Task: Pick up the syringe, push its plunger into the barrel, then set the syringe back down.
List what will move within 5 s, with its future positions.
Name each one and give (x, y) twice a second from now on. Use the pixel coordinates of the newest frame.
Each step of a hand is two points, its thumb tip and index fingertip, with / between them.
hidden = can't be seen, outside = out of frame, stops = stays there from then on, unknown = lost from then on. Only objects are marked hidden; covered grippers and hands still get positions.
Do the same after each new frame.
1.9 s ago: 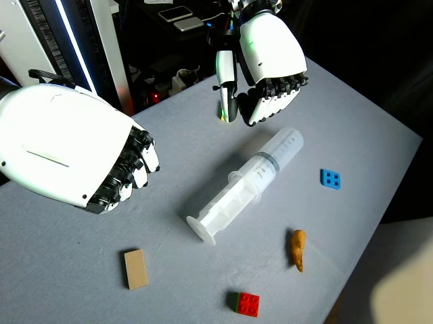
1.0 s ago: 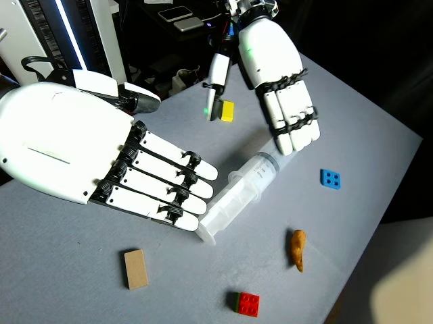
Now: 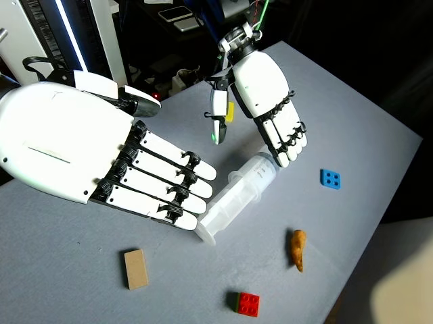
large translucent plastic syringe: (248, 183) (248, 183) (248, 183) (248, 183) (248, 183) (248, 183) (248, 183) (248, 183) (244, 182) (240, 174) (241, 166)
left robot hand: (160, 106)/(216, 176) (161, 105)/(217, 176) (161, 105)/(218, 175) (162, 106)/(219, 176) (162, 108)/(219, 177) (162, 109)/(219, 177) (161, 108)/(219, 175) (161, 108)/(219, 173) (161, 108)/(219, 174) (164, 111)/(218, 184) (166, 117)/(211, 200)
right robot hand: (218, 144)/(284, 167) (224, 150)/(289, 170) (225, 153)/(288, 175) (224, 157)/(283, 182) (223, 163)/(281, 189) (225, 167)/(281, 193) (230, 170)/(282, 196) (235, 172)/(284, 199) (231, 167)/(276, 189) (226, 162)/(264, 187) (227, 156)/(261, 187)

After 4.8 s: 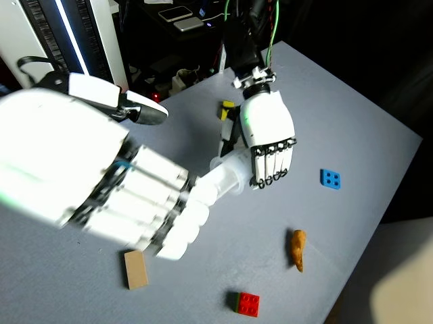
large translucent plastic syringe: (238, 167) (246, 165) (254, 163) (262, 161) (268, 161) (273, 160) (279, 158) (284, 151) (291, 144) (299, 134) (292, 134)
left robot hand: (168, 115)/(217, 194) (164, 120)/(201, 207) (161, 125)/(185, 220) (157, 130)/(169, 233) (180, 134)/(192, 232) (204, 138)/(215, 230) (223, 136)/(234, 224) (237, 124)/(248, 209) (252, 109)/(264, 191) (266, 85)/(281, 164) (255, 79)/(275, 158)
right robot hand: (223, 159)/(256, 188) (234, 153)/(269, 184) (246, 147)/(282, 179) (258, 142)/(295, 175) (260, 140)/(299, 174) (263, 139)/(304, 173) (265, 138)/(307, 172) (267, 137)/(308, 169) (268, 135)/(309, 167) (268, 131)/(306, 167) (261, 131)/(296, 169)

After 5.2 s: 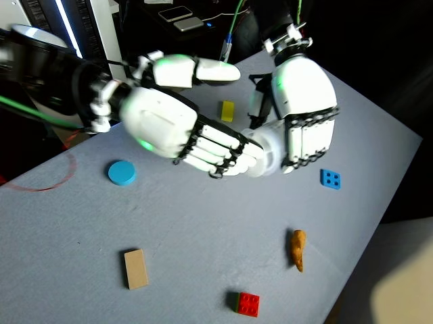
large translucent plastic syringe: (283, 136) (262, 150) (249, 160) (255, 161) (256, 168) (255, 171) stops
left robot hand: (239, 74)/(264, 153) (196, 112)/(219, 210) (176, 117)/(214, 203) (166, 116)/(219, 173) (168, 112)/(224, 162) (170, 112)/(227, 161) (170, 114)/(227, 163) (170, 121)/(228, 169) (166, 127)/(208, 166) (161, 134)/(188, 163) (157, 140)/(168, 161)
right robot hand: (253, 131)/(286, 172) (236, 143)/(266, 182) (225, 154)/(254, 190) (228, 158)/(254, 193) (230, 162)/(253, 203) (222, 155)/(249, 213) (213, 148)/(256, 210) (227, 147)/(293, 190) (234, 140)/(283, 168) (242, 133)/(273, 146) (250, 126)/(263, 124)

